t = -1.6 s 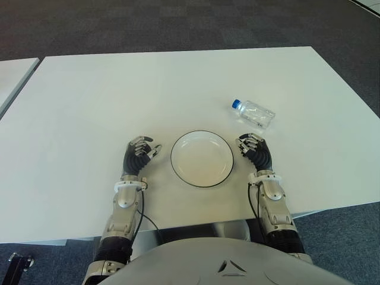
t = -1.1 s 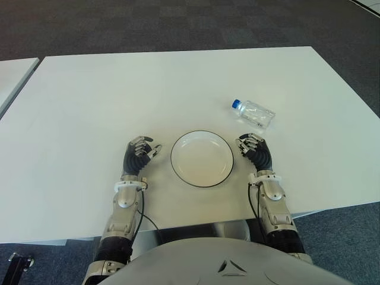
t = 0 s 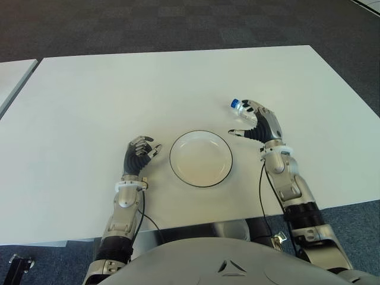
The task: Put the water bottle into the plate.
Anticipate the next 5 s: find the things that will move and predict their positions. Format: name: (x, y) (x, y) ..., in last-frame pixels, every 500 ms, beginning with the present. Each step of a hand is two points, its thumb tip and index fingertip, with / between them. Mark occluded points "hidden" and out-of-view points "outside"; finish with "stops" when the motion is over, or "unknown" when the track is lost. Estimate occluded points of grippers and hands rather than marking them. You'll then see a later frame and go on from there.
clear water bottle with blue cap: (255, 113) (255, 113) (255, 113) (254, 114) (252, 115) (250, 116) (250, 117) (250, 117) (251, 116) (249, 113) (242, 110)
right robot hand: (229, 132)/(242, 102) (233, 115)/(249, 90) (237, 104)/(254, 82) (243, 114)/(255, 94) (238, 120)/(252, 99) (234, 125)/(249, 104) (235, 126)/(251, 105) (235, 126)/(253, 107) (235, 123)/(255, 108) (232, 118)/(252, 106) (225, 115)/(244, 102)

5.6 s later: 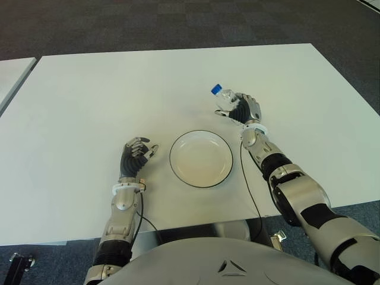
clear water bottle with blue cap: (232, 105) (209, 109) (197, 129) (191, 153) (192, 163) (192, 164) (192, 164) (193, 163) (194, 162) stops
right robot hand: (215, 112)/(233, 94) (195, 125)/(209, 95) (189, 148)/(193, 116) (191, 170)/(184, 140) (196, 181)/(183, 152) (196, 181)/(182, 153) (197, 183)/(183, 154) (192, 183)/(185, 153) (191, 182)/(183, 149) (190, 180)/(180, 145) (188, 173)/(178, 137)

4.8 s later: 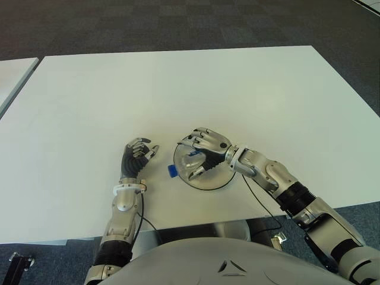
right robot hand: (189, 179)/(178, 143) (186, 165)/(180, 128) (188, 150)/(186, 112) (208, 132)/(208, 94) (239, 123)/(235, 88) (246, 125)/(249, 100) (249, 129)/(254, 113) (253, 135)/(251, 126) (252, 138)/(248, 133) (251, 139)/(247, 135) (250, 140)/(246, 138)

